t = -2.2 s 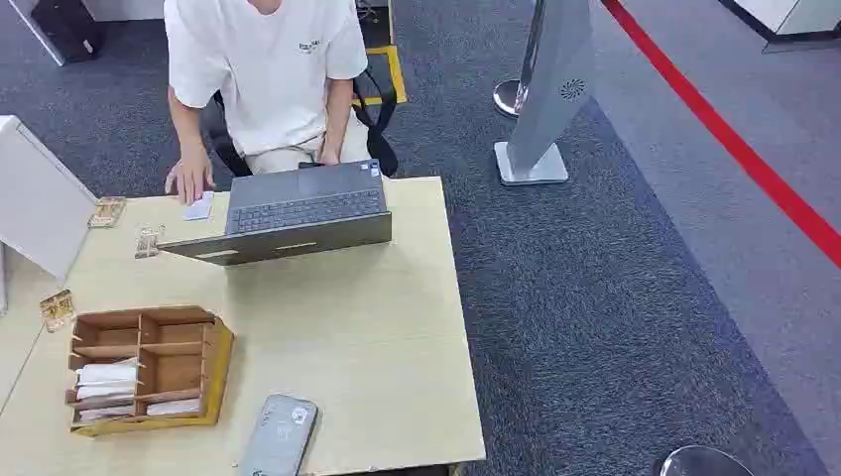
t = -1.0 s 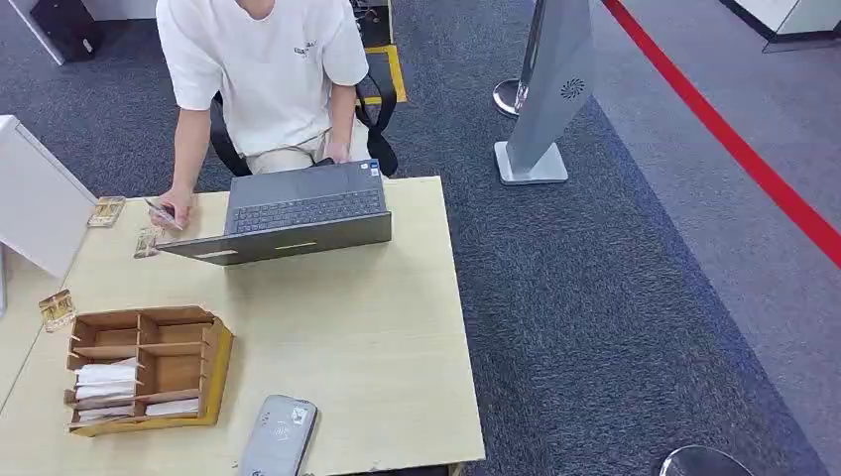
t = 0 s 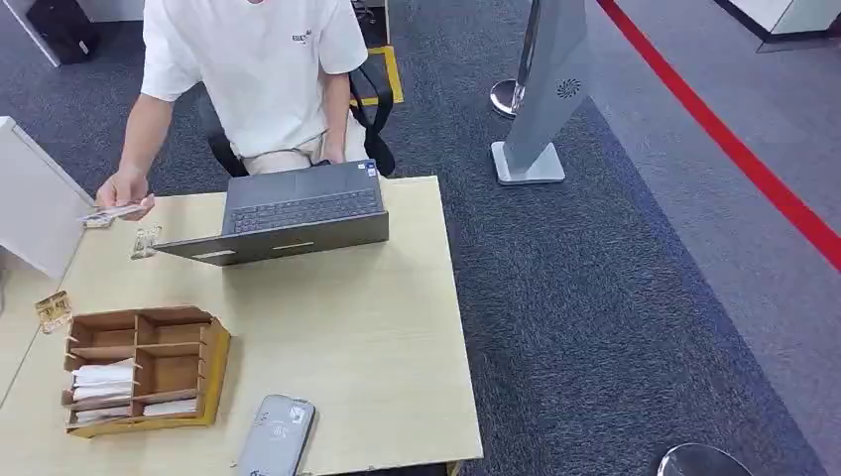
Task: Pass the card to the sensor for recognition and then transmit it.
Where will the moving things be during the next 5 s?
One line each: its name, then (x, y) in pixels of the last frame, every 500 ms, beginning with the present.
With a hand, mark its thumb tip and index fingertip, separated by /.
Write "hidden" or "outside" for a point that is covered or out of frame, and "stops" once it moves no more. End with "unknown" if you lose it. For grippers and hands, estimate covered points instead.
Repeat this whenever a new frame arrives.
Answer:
white ID card: (112, 212) (12, 135) (74, 146) (136, 156) (170, 180) (196, 207) (213, 290) (229, 385) (263, 425) (240, 380) (136, 238)
robot hand: outside (162, 154)/(106, 49) (160, 157)/(126, 88) (159, 160)/(146, 126) (174, 185)/(165, 163) (193, 215)/(184, 198) (213, 296)/(205, 279) (233, 389)/(227, 372) (261, 429)/(258, 408) (247, 384)/(240, 365) (148, 241)/(136, 222)
human hand on the left: (121, 205)/(104, 208) (26, 137)/(14, 149) (85, 139)/(72, 152) (145, 142)/(130, 155) (173, 168)/(159, 177) (194, 200)/(180, 204) (200, 206)/(189, 211) (202, 206)/(196, 214) (202, 206)/(197, 214) (202, 205)/(197, 214) (157, 189)/(138, 180)

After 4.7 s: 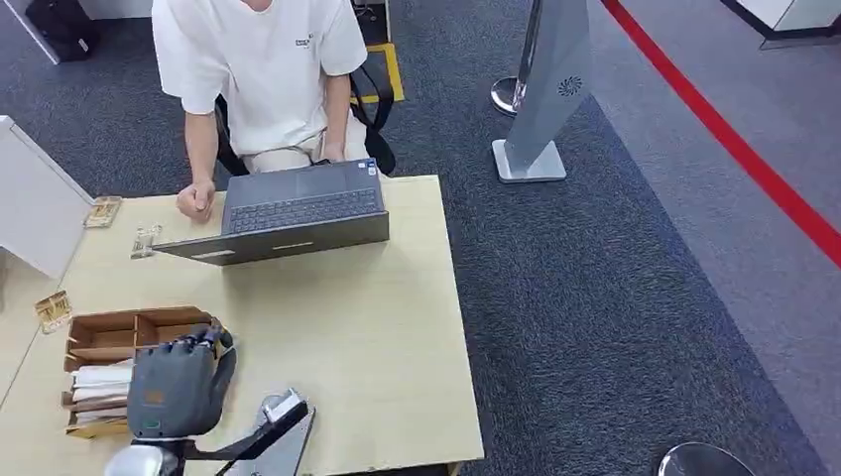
white ID card: (217, 345) (81, 167) (76, 133) (181, 210) (202, 225) stops
robot hand: (229, 350)/(221, 334) (95, 168)/(79, 147) (81, 139)/(70, 114) (152, 210)/(123, 124) (193, 307)/(179, 220) (182, 389)/(171, 303) (144, 424)/(121, 338) (113, 437)/(79, 352) (105, 435)/(66, 354) (106, 436)/(67, 357) (102, 439)/(60, 360)
human hand on the left: (201, 205)/(196, 213) (127, 179)/(100, 158) (83, 134)/(67, 113) (186, 203)/(160, 205) (193, 207)/(179, 206) (190, 200)/(182, 197) (197, 200)/(189, 199) (202, 201)/(195, 201) stops

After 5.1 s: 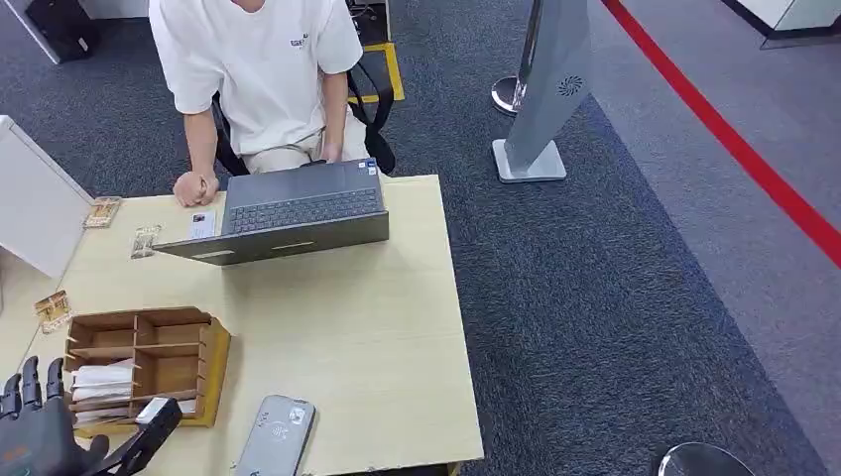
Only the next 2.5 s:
yellow cardboard organizer box: (147, 369) (147, 369) (115, 384) (103, 389) stops
white paper packet: (105, 376) (105, 376) (99, 393) hidden hidden (110, 138)
robot hand: (101, 439)/(58, 360) (105, 418)/(96, 397) (105, 412)/(97, 392) (118, 384)/(111, 365) (120, 282)/(111, 260) (109, 138)/(96, 112)
human hand on the left: (205, 200)/(196, 201) (206, 200)/(197, 199) (206, 200)/(197, 199) (194, 197)/(185, 198) (161, 176)/(151, 174) (121, 145)/(110, 135)

